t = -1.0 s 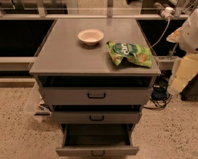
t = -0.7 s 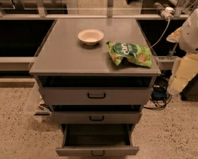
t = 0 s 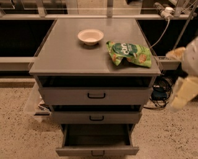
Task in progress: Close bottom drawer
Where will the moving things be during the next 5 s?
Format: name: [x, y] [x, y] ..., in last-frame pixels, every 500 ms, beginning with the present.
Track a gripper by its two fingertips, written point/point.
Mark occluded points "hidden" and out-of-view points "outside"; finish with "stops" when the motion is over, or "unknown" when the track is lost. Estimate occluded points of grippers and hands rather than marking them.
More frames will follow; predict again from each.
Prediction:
robot gripper with yellow fingers: [166, 55]/[173, 109] [160, 90]/[159, 139] [161, 112]/[154, 157] [161, 116]/[153, 158] [156, 125]/[147, 158] [144, 127]/[138, 157] [135, 130]/[130, 156] [130, 135]/[126, 152] [127, 140]/[126, 145] [126, 144]/[126, 147] [124, 149]/[124, 151]

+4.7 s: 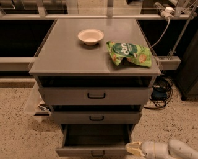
grey drawer with black handle: [97, 140] [97, 140] [97, 140] [97, 139] [97, 134] [97, 131] [97, 130] [97, 129] stops
robot gripper with yellow fingers: [126, 145]/[126, 148] [123, 151]/[123, 153] [121, 157]/[120, 158] [120, 153]/[120, 155] [120, 150]/[120, 152] [120, 144]/[119, 146] [119, 140]/[119, 142] [119, 136]/[119, 138] [119, 133]/[119, 135] [119, 134]/[119, 136] [121, 138]/[121, 140]

